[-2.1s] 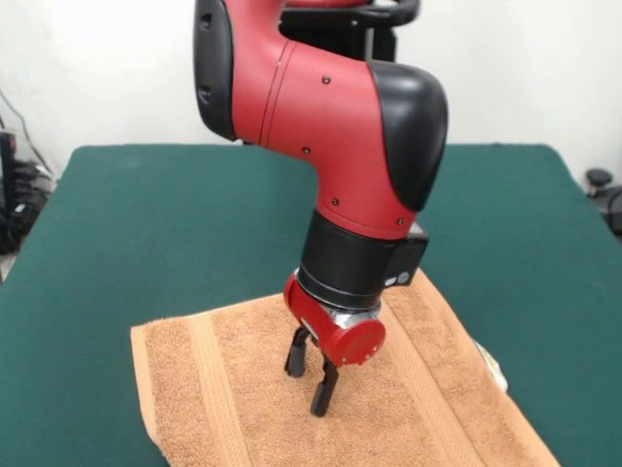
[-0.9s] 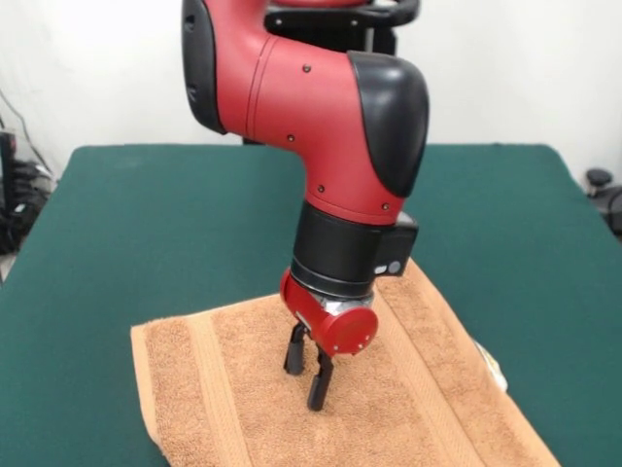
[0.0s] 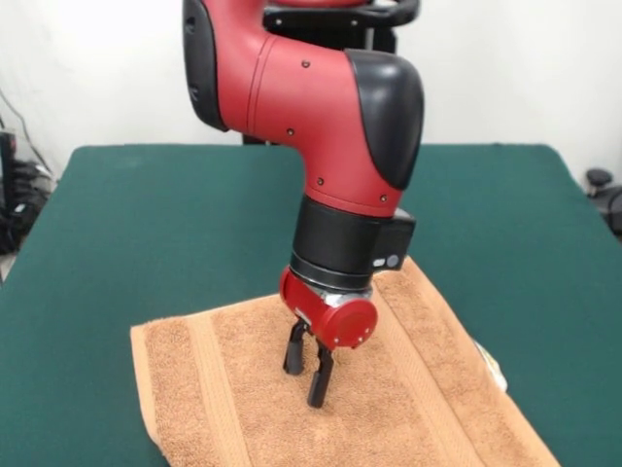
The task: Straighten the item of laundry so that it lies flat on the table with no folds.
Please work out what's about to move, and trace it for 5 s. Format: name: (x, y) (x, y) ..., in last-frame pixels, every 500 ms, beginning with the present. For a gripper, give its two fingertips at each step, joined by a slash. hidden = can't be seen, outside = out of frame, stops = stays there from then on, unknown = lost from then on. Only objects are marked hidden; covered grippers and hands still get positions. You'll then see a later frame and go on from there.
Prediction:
orange towel: (328, 391) (328, 391) (328, 391) (328, 391) (328, 391) (323, 383) (306, 360) (304, 358) stops
gripper: (308, 404)/(290, 380) (307, 403)/(289, 381) (307, 401)/(289, 380) (308, 399)/(290, 380) (312, 398)/(292, 379) (299, 387)/(284, 365) (276, 347)/(265, 322) (276, 346)/(265, 321) (279, 336)/(269, 311) (302, 298)/(291, 272) (310, 274)/(298, 247)

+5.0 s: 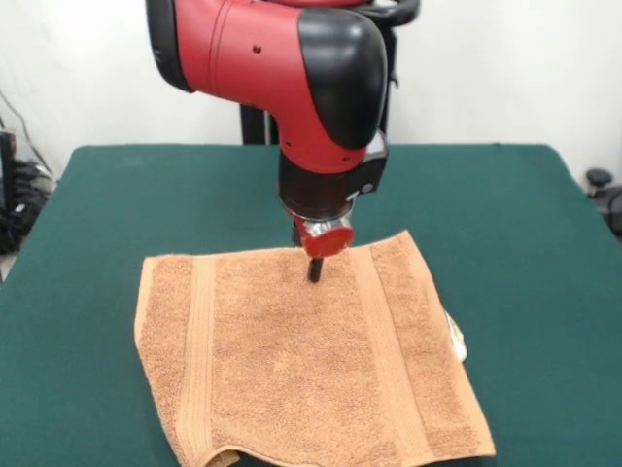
gripper: (310, 274)/(298, 247) (309, 263)/(296, 237) (283, 263)/(268, 235) (236, 296)/(220, 264) (192, 339)/(175, 304) (202, 377)/(183, 342) (232, 399)/(213, 367) (231, 397)/(214, 364) (250, 358)/(234, 326) (262, 332)/(246, 301) (251, 368)/(234, 337)

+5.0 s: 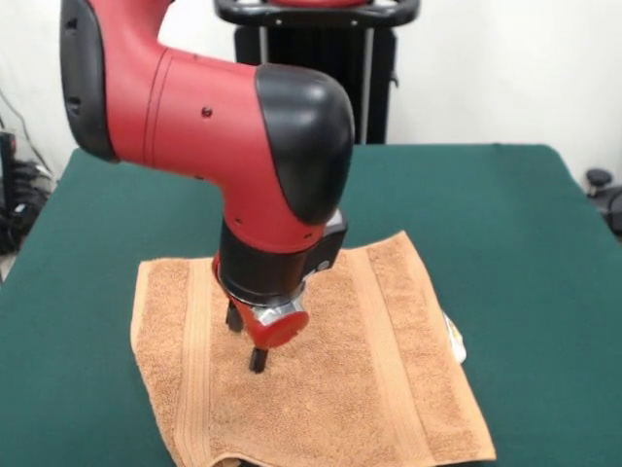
gripper: (254, 359)/(237, 328) (251, 369)/(237, 337) (255, 365)/(243, 333) (288, 341)/(273, 311) (340, 297)/(322, 268) (328, 310)/(308, 282) (315, 348)/(295, 319) (351, 336)/(334, 306) (403, 294)/(385, 265) (411, 329)/(392, 300) (406, 341)/(384, 310)

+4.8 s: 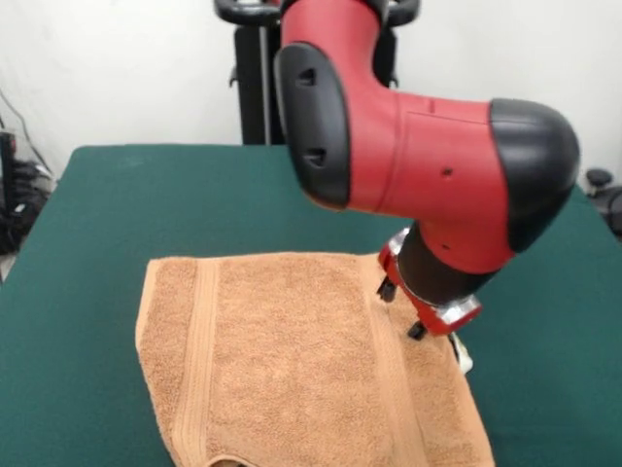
orange towel: (306, 362) (299, 375) (256, 384) (249, 387) (253, 387) (258, 388) (259, 390) (259, 390) (259, 390) (259, 389) (264, 387)
gripper: (406, 338)/(385, 307) (402, 361)/(379, 329) (325, 435)/(301, 405) (272, 375)/(255, 349) (306, 382)/(285, 356) (328, 413)/(305, 387) (324, 438)/(301, 408) (323, 440)/(301, 410) (320, 434)/(316, 429) (319, 434)/(319, 434) (328, 427)/(328, 427)

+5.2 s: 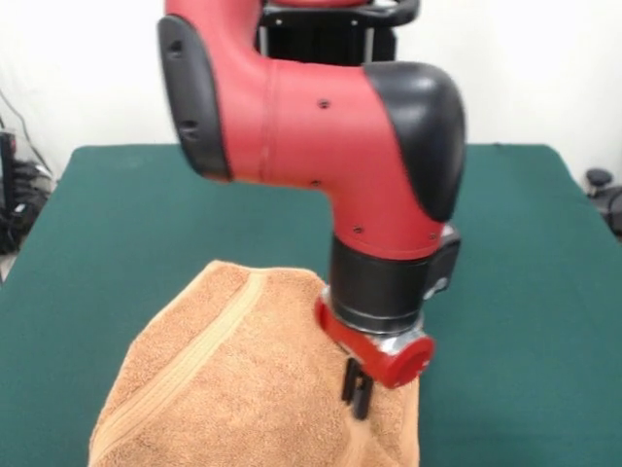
orange towel: (266, 385) (282, 379) (284, 376) (285, 375) (284, 375) (284, 375) (283, 375) (277, 376) (275, 377) (273, 379) (269, 384)
gripper: (344, 419)/(344, 419) (394, 402)/(394, 402) (397, 389)/(397, 389) (400, 372)/(400, 372) (399, 343)/(399, 343) (391, 336)/(391, 336) (381, 339)/(381, 339) (379, 363)/(351, 340) (374, 366)/(347, 342) (365, 369)/(363, 367) (364, 383)/(364, 383)

